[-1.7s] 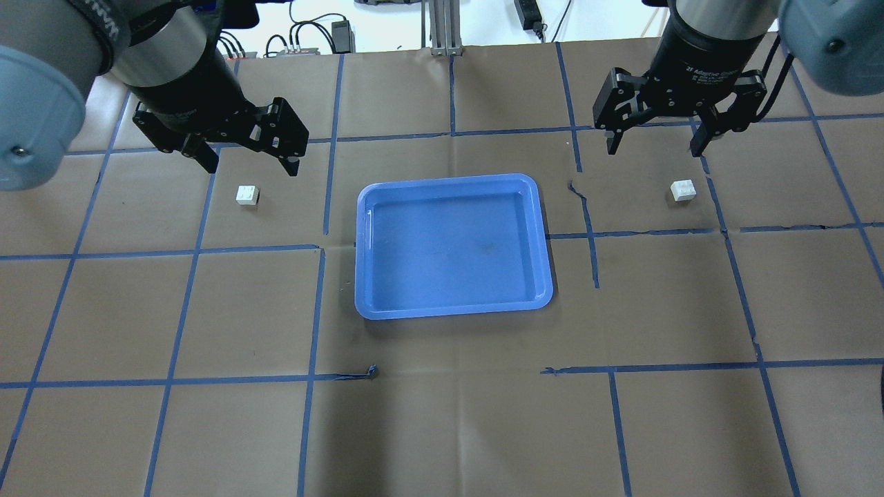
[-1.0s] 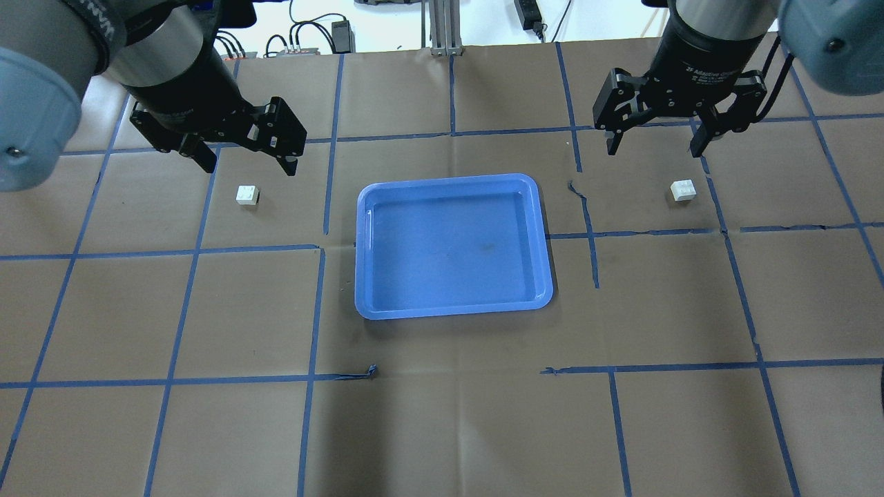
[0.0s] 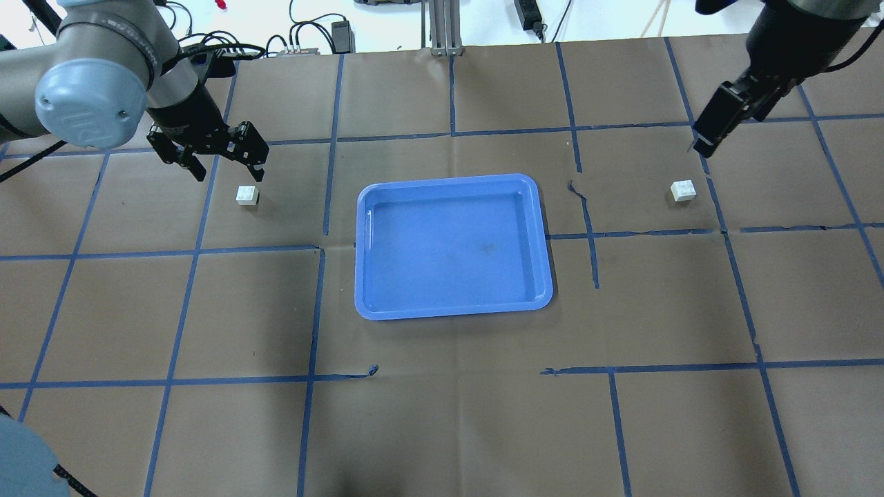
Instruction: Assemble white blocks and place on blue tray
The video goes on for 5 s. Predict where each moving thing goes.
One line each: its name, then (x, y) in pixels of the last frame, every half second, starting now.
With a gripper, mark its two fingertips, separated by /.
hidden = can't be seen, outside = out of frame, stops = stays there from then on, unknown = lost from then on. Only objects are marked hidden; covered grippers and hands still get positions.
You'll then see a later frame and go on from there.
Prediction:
white block: (247, 196) (247, 195) (247, 194) (247, 193) (254, 175) hidden hidden hidden hidden (439, 251) (439, 251)
white block: (682, 191) (682, 191) (682, 191) (682, 191) (682, 191) (682, 191) (682, 191) (686, 186) (692, 170) (654, 184) (597, 201)
robot's left gripper: (211, 175)/(260, 175) (222, 180)/(265, 184) (231, 195)/(270, 199) (243, 193)/(258, 195) (272, 170)/(286, 178) (384, 189)/(393, 203) (425, 228)/(429, 244) (437, 241)/(440, 257) (437, 232)/(443, 261) (422, 203)/(435, 249) (373, 190)/(400, 239)
robot's right gripper: (730, 148)/(763, 106) (789, 131)/(771, 79) (763, 135)/(743, 86) (730, 165)/(714, 122) (704, 193)/(688, 153) (697, 207)/(680, 168) (688, 201)/(679, 182) (691, 195)/(685, 180) (695, 177)/(688, 162) (655, 194)/(649, 177) (599, 213)/(595, 196)

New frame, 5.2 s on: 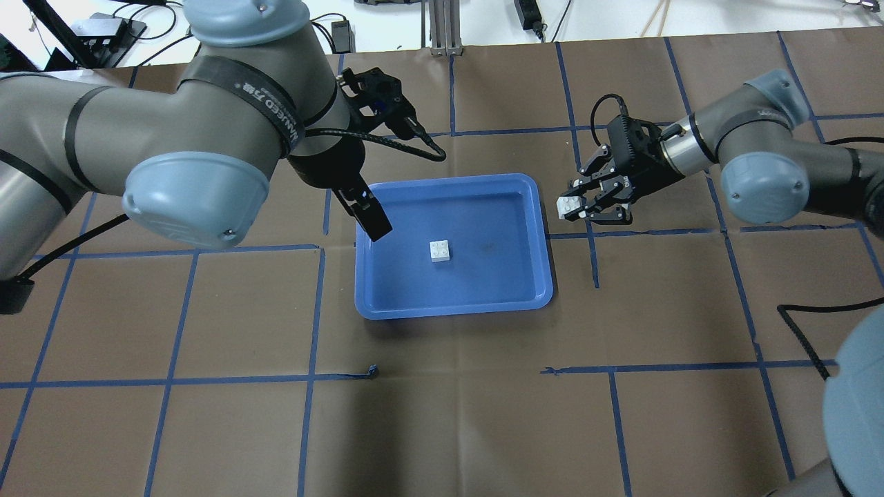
white block: (568, 207) (495, 213) (479, 225) (466, 236) (460, 243) (456, 248) stops
robot's left gripper: (347, 187)/(380, 233) (303, 179)/(360, 205) (291, 175)/(353, 193) (281, 172)/(347, 181) (265, 172)/(335, 176) stops
robot's right gripper: (571, 216)/(568, 199) (496, 222)/(497, 204) (467, 239)/(468, 222) (463, 246)/(464, 229) (455, 256)/(456, 239) stops

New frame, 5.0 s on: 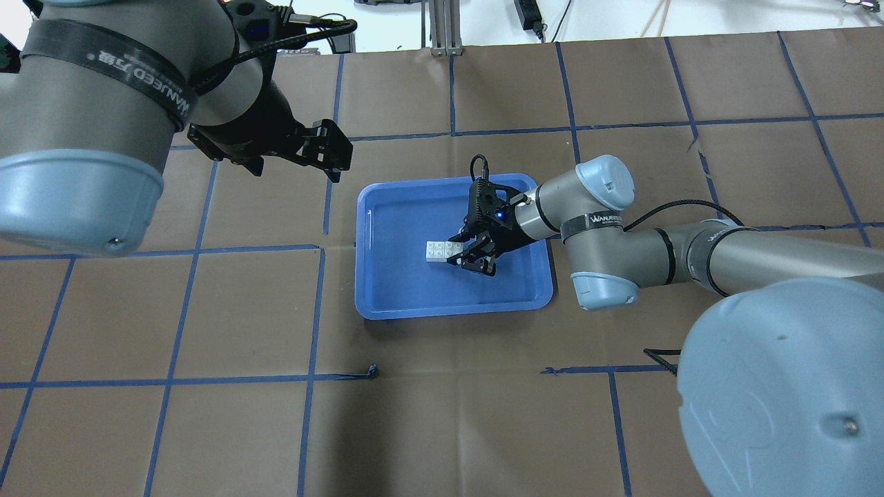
robot's right gripper: (452, 260)/(453, 244) (452, 261)/(453, 245) (452, 261)/(453, 245) (453, 262)/(454, 245) (452, 262)/(453, 245) (452, 262)/(453, 245) (452, 264)/(454, 243) (453, 266)/(455, 238) (468, 250)/(473, 206) (524, 206)/(538, 166) (584, 177)/(627, 152)

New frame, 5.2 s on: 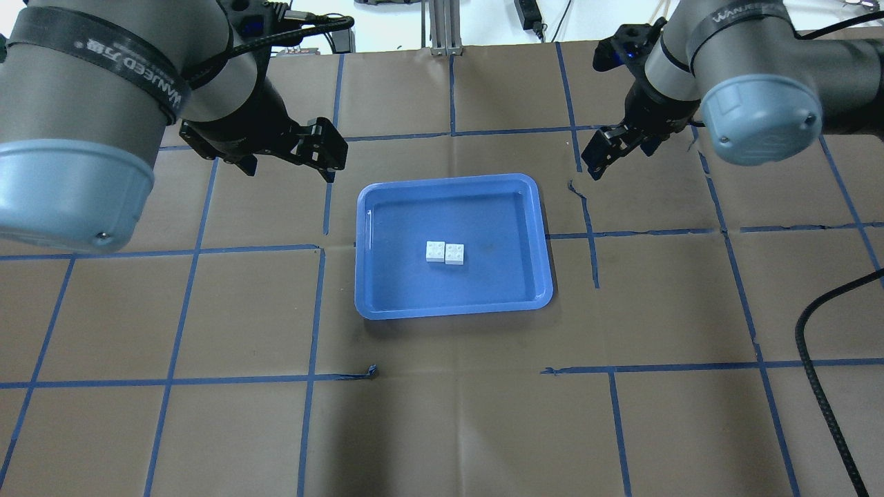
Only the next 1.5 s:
robot's right gripper: (604, 172)/(657, 155) (622, 155)/(691, 154) (626, 134)/(703, 139) (623, 145)/(703, 151)

